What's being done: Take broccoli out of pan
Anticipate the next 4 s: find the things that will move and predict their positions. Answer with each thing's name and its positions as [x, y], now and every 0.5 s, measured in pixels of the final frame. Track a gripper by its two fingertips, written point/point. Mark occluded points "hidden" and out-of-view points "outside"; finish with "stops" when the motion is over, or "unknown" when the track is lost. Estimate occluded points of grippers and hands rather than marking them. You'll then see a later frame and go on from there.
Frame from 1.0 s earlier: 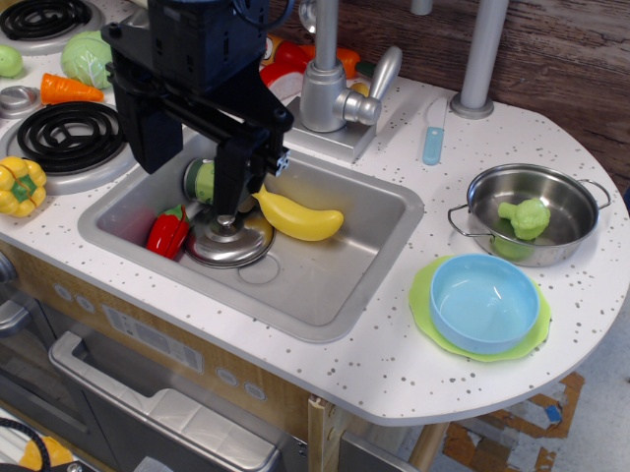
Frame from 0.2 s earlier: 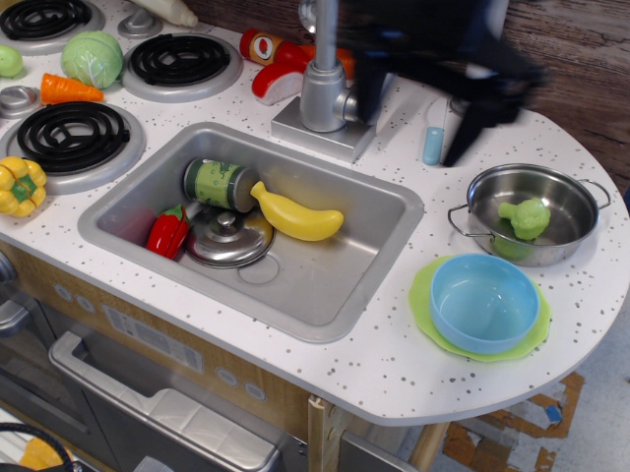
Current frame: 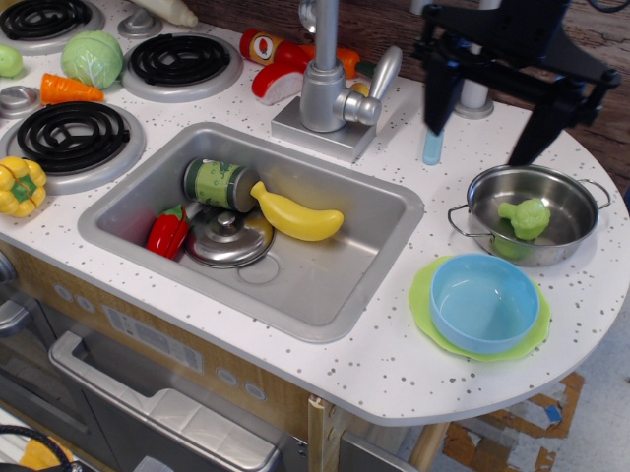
green toy broccoli: [526, 217] [526, 217] [526, 217] [526, 217] [526, 217] [518, 216] [511, 211] [520, 179] [461, 99]
black robot gripper: [434, 133]/[516, 166] [477, 156]/[548, 183] [482, 163]/[547, 186] [479, 181]/[546, 197] [497, 193]/[565, 206] [482, 198]/[548, 214] [474, 216]/[535, 233] [490, 184]/[544, 202] [436, 106]/[478, 127]

